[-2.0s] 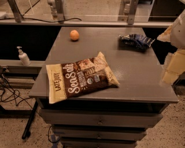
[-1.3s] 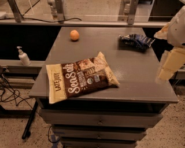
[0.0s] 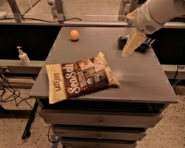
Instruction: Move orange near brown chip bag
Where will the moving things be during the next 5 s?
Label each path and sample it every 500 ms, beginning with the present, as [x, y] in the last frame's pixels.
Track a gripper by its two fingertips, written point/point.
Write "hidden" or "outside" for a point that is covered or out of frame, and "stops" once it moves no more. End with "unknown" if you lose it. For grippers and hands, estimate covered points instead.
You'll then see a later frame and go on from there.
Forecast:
robot gripper: [124, 55]/[127, 16] [119, 50]/[125, 14] [109, 44]/[119, 15] [96, 43]/[109, 19] [84, 43]/[99, 22] [76, 43]/[90, 24] [70, 43]/[85, 26] [69, 44]/[83, 27] [68, 45]/[82, 29] [69, 41]/[79, 30] [72, 37]/[76, 31]

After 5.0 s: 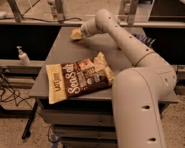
orange: [76, 34] [81, 32] [87, 31] [97, 30] [109, 31] [112, 34] [119, 39] [125, 52] [126, 62] [124, 69] [123, 72]
robot gripper: [72, 37]/[76, 31] [76, 36]/[80, 30] [82, 35]/[86, 28] [91, 35]/[96, 28] [103, 36]/[108, 28] [106, 39]/[111, 31] [113, 45]/[118, 36] [119, 58]/[123, 49] [121, 68]/[124, 58] [120, 76]/[122, 65] [119, 79]/[120, 68]

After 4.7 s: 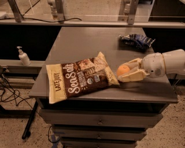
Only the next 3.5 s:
orange: [123, 72] [123, 73] [123, 73] [121, 71] [120, 68] [119, 66] [119, 66] [117, 66]
robot gripper: [119, 79]/[121, 68] [119, 79]/[120, 68] [119, 80]/[120, 68] [122, 84]/[121, 64] [125, 89]/[122, 60] [128, 91]/[124, 57] [134, 83]/[134, 49] [139, 76]/[143, 41]

